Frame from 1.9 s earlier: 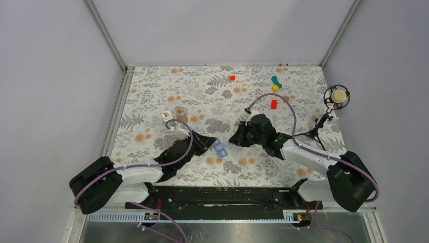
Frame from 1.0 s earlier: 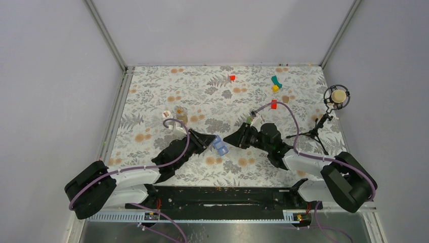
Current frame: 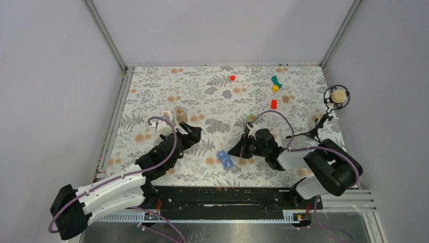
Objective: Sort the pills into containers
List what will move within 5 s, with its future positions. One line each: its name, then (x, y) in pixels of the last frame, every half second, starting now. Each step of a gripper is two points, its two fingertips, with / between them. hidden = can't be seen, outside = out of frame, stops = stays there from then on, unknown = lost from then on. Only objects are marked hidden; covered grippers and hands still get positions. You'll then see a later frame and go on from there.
white pill bottle: (168, 117) (168, 117) (168, 117) hidden hidden hidden hidden hidden (206, 142) stops
robot's left gripper: (186, 134)/(200, 128) (161, 134)/(176, 124) (157, 129)/(172, 122) (163, 121)/(177, 117) (162, 119)/(174, 114) (164, 119)/(173, 115) (190, 124)/(200, 127) (203, 134)/(213, 143) (196, 121)/(212, 132) (173, 116)/(193, 117) (160, 126)/(180, 120)
robot's right gripper: (229, 152)/(229, 152) (230, 147)/(239, 148) (239, 144)/(250, 146) (241, 144)/(252, 146) (241, 145)/(252, 146) (242, 146)/(253, 147) (242, 147)/(253, 148) (242, 147)/(253, 148) (239, 146)/(252, 146) (219, 142)/(233, 137) (203, 143)/(217, 135)

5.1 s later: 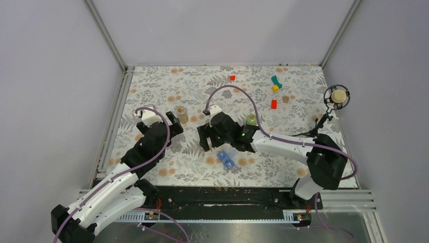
white pill bottle: (206, 142) (206, 142) (206, 142) (206, 142) (207, 143) (212, 140) (221, 139) (224, 141) (223, 136) (222, 126) (216, 121)
robot's left gripper: (158, 126)/(177, 119) (157, 127)/(176, 120) (153, 126)/(172, 118) (150, 125)/(168, 115) (151, 125)/(169, 115) (170, 120)/(188, 118) (213, 128)/(217, 144) (226, 142)/(226, 158) (229, 146)/(228, 156) (225, 130)/(228, 140) (217, 123)/(222, 132)
robot's right gripper: (201, 144)/(215, 136) (202, 146)/(211, 138) (206, 145)/(213, 131) (195, 140)/(208, 135) (200, 139)/(210, 136) (208, 138)/(216, 131) (221, 141)/(223, 129) (223, 149)/(222, 136) (222, 150)/(219, 132) (221, 131)/(232, 114) (220, 117)/(234, 105)

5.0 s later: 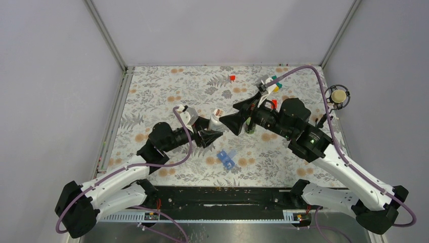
white pill bottle: (216, 121) (220, 130) (220, 129) (216, 121) (210, 114) (209, 114) (209, 115) (208, 117) (208, 118) stops
robot's left gripper: (217, 123)/(222, 132) (223, 132)/(225, 142) (225, 140)/(225, 150) (217, 122)/(222, 131) (208, 113)/(217, 121) (206, 112)/(215, 118) (203, 112)/(213, 118) (200, 112)/(213, 120) (207, 116)/(218, 129) (212, 120)/(221, 133) (211, 119)/(221, 131)
robot's right gripper: (220, 117)/(233, 105) (213, 126)/(220, 110) (216, 145)/(218, 125) (221, 134)/(229, 115) (207, 110)/(221, 97) (199, 104)/(212, 98) (200, 111)/(212, 105) (200, 113)/(210, 108) (205, 121)/(211, 113) stops

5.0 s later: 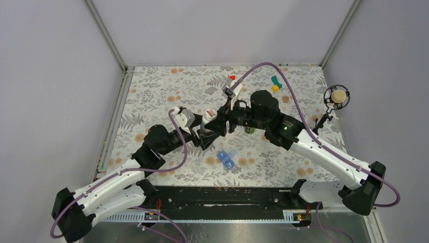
robot's right gripper: (205, 125)/(211, 116) (206, 124)/(213, 117) (206, 122)/(214, 115) (209, 116)/(220, 106) (206, 116)/(212, 109) (204, 112)/(209, 108) (206, 109)/(211, 109) (212, 107)/(218, 107) (223, 101)/(227, 102) (220, 106)/(230, 107) (218, 109)/(229, 107)

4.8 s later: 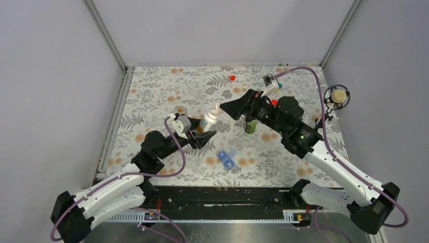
white pill bottle: (208, 121) (208, 121) (209, 122) (210, 123) (215, 126) (216, 134) (218, 137) stops
robot's left gripper: (210, 121)/(216, 130) (211, 121)/(218, 130) (212, 121)/(219, 130) (210, 119)/(222, 134) (219, 123)/(225, 142) (223, 139)/(224, 155) (223, 144)/(222, 154) (224, 144)/(224, 153) (222, 142)/(222, 152) (221, 142)/(221, 152) (220, 138)/(221, 148)
robot's right gripper: (221, 105)/(231, 104) (211, 118)/(222, 114) (206, 117)/(216, 115) (207, 118)/(214, 115) (211, 134)/(215, 125) (213, 140)/(215, 130) (216, 144)/(216, 133) (215, 143)/(217, 127) (220, 126)/(227, 113) (221, 119)/(229, 111) (221, 121)/(232, 114)

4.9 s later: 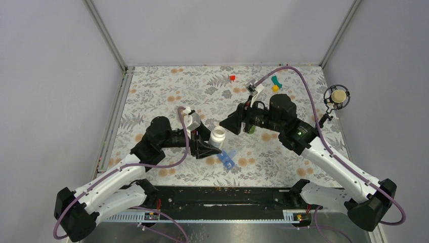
robot's left gripper: (220, 139)/(221, 149) (217, 139)/(221, 147) (213, 159)/(219, 166) (209, 158)/(216, 166) (208, 161)/(214, 170) (208, 161)/(214, 170) (206, 161)/(212, 170) stops
robot's right gripper: (220, 123)/(228, 116) (230, 119)/(242, 114) (242, 138)/(255, 136) (252, 146)/(267, 145) (255, 147)/(270, 146) (255, 147)/(270, 147) (255, 148)/(271, 147) (255, 148)/(271, 147) (255, 148)/(271, 147) (257, 150)/(273, 149) (262, 149)/(272, 149)

